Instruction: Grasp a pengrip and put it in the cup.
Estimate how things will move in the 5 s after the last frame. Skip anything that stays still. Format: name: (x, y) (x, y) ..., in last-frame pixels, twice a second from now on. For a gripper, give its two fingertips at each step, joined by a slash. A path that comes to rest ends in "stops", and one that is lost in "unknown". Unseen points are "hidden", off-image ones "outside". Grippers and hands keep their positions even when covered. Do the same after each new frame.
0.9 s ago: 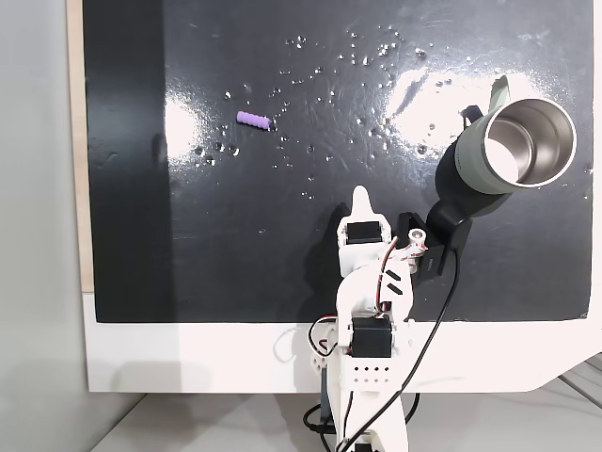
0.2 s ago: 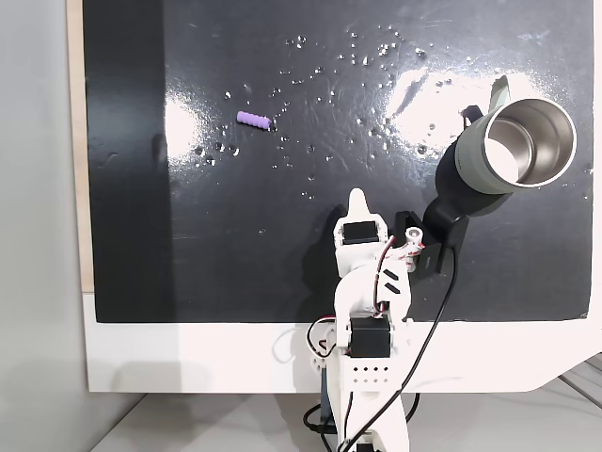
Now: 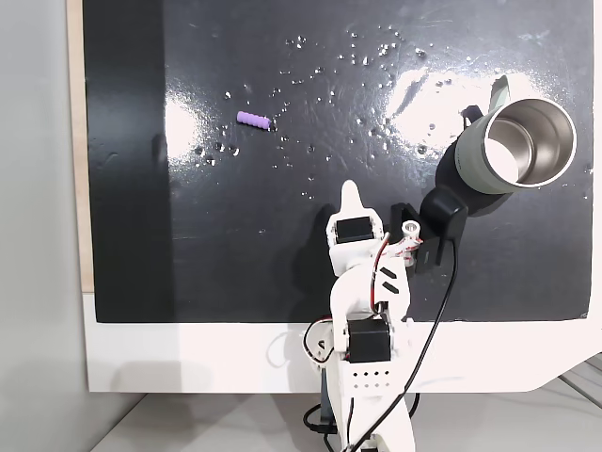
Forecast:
gripper: (352, 187)/(352, 187) (328, 139)/(328, 139) (282, 111)/(282, 111) (275, 101)/(275, 101) (263, 99)/(263, 99) (247, 110)/(247, 110) (248, 118)/(251, 89) (243, 135)/(243, 111) (260, 131)/(260, 124) (261, 129)/(261, 128) (264, 102)/(264, 101)

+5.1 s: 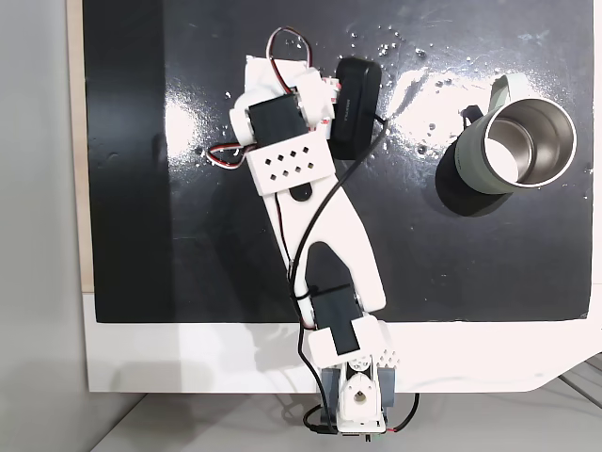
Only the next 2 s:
purple pen grip: hidden hidden (490, 122) (539, 159) (530, 155)
gripper: (273, 95)/(273, 95) (371, 86)/(371, 86) (491, 126)/(491, 126) (532, 162)/(532, 161) (528, 158)/(528, 158)

